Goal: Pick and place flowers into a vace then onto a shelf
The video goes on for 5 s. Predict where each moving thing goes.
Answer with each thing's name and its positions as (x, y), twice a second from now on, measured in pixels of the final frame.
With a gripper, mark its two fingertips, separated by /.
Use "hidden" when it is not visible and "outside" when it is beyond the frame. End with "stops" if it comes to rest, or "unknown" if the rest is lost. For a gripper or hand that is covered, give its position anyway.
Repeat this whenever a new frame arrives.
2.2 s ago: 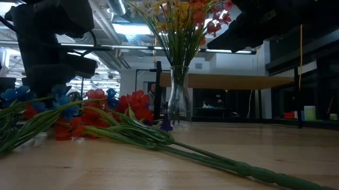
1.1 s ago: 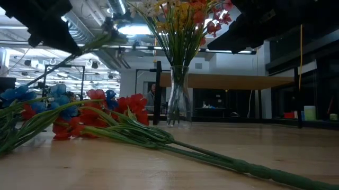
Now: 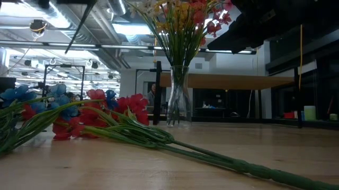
purple flower bunch: (83, 18) (83, 9) (92, 8) (136, 8) (181, 17) (201, 22) (206, 24) (207, 25) (208, 25) (211, 24) (213, 22)
robot's left gripper: (95, 4)/(95, 3) outside outside outside outside outside outside outside outside outside outside
robot's right gripper: (208, 50)/(208, 50) (209, 43)/(209, 43) (213, 14)/(213, 15) outside outside outside outside outside outside outside outside

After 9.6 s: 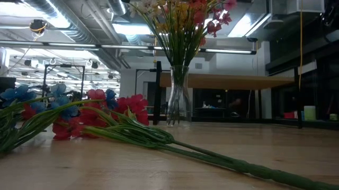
robot's left gripper: outside outside outside outside outside outside outside outside outside outside (4, 0)/outside

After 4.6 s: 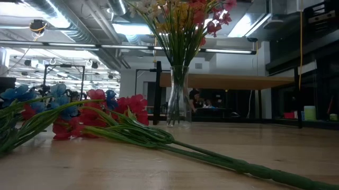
blue flower bunch: (31, 116) (31, 116) (31, 116) (32, 116) (34, 116) (35, 116) (39, 112) (43, 105) (48, 99) (63, 66) (88, 42)
red flower bunch: (149, 134) (149, 134) (149, 134) (149, 134) (149, 134) (149, 134) (143, 133) (134, 132) (124, 131) (119, 126) (120, 126)
robot's left gripper: outside (4, 3)/(9, 1) outside outside/(14, 79) outside/(20, 131) outside/(22, 152) outside/(27, 158) outside/(3, 147) (9, 110)/(10, 110) (25, 71)/(26, 71) (76, 49)/(77, 49)

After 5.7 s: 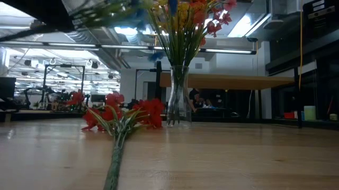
blue flower bunch: (95, 16) (145, 5) (87, 9) hidden hidden (258, 5) (257, 6) (256, 7) (253, 9) (252, 12) (255, 12)
robot's left gripper: (71, 30)/(71, 30) outside outside outside outside outside outside outside outside outside outside

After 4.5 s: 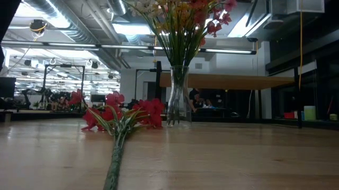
blue flower bunch: (252, 12) (255, 12) hidden hidden hidden hidden (329, 32) (325, 35) (327, 36) hidden hidden

